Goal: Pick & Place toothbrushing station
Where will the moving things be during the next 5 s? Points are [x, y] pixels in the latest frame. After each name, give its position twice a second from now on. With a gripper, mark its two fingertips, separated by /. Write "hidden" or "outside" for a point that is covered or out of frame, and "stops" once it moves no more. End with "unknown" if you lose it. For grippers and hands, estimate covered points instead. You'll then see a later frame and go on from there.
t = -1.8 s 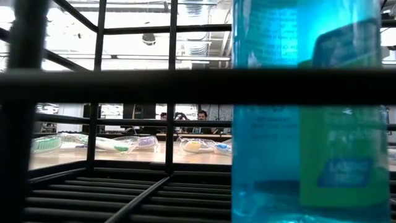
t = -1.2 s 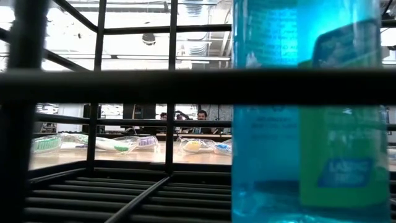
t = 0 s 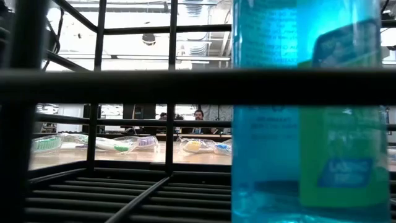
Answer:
blue mouthwash bottle with white cap: hidden hidden hidden [16, 145] [50, 138] [105, 132] [157, 130] [158, 128] [160, 125] [161, 123] [163, 119]
wrapped green-bristled toothbrush: [20, 149] [20, 149] [20, 149] [24, 150] [31, 151] [34, 152] stops
left gripper: outside outside [2, 147]/[10, 144] [9, 148]/[16, 145] [49, 141]/[53, 138] [103, 139]/[104, 135] [155, 142]/[151, 137] [156, 138]/[151, 133] [157, 134]/[151, 129] [158, 129]/[151, 125] [159, 124]/[152, 120]
right gripper: outside outside outside outside outside outside outside outside outside [219, 35]/[243, 40] [216, 71]/[240, 74]

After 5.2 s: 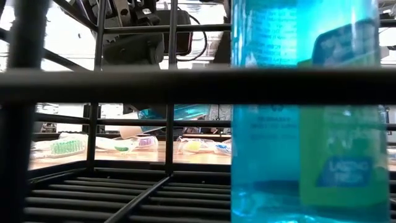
blue mouthwash bottle with white cap: [164, 118] [165, 118] [163, 121] [156, 141] [157, 152] [157, 152] [157, 152] [166, 153] [205, 153] [228, 153] [228, 153]
left gripper: [160, 121]/[153, 117] [160, 121]/[153, 117] [160, 128]/[152, 124] [156, 146]/[150, 140] [155, 144]/[146, 140] [101, 145]/[93, 140] [76, 146]/[72, 141] [112, 160]/[109, 155] [154, 159]/[149, 154] [174, 149]/[166, 146] [152, 150]/[147, 145]
right gripper: [213, 87]/[238, 90] [220, 124]/[213, 119] [192, 94]/[207, 98] [191, 90]/[206, 94] [189, 90]/[204, 94] [180, 85]/[198, 91] [176, 84]/[194, 90] [183, 89]/[198, 95] [209, 98]/[217, 107] [257, 99]/[260, 107] [263, 121]/[261, 123]

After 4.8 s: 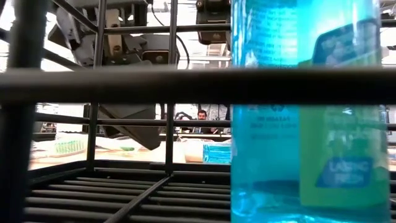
blue mouthwash bottle with white cap: [228, 153] [228, 153] [228, 153] [228, 153] [223, 148] [202, 123] [181, 97] [164, 77] hidden hidden hidden
left gripper: [154, 149]/[148, 145] [149, 150]/[144, 145] [146, 150]/[141, 145] [149, 150]/[144, 145] [155, 150]/[149, 145] outside outside outside outside outside outside
right gripper: [263, 115]/[263, 118] [263, 132]/[259, 130] [263, 148]/[255, 142] [262, 157]/[253, 151] [255, 154]/[248, 148] [229, 130]/[223, 125] [204, 106]/[199, 102] [183, 87]/[179, 83] outside outside outside

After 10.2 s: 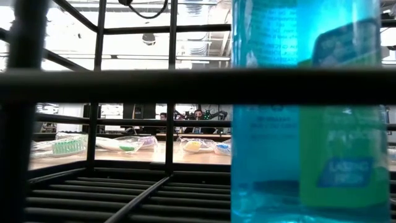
right gripper: outside outside outside outside [190, 15]/[201, 0] [189, 16]/[198, 0] [185, 11]/[194, 0] [183, 9]/[190, 0] [183, 8]/[190, 0] stops

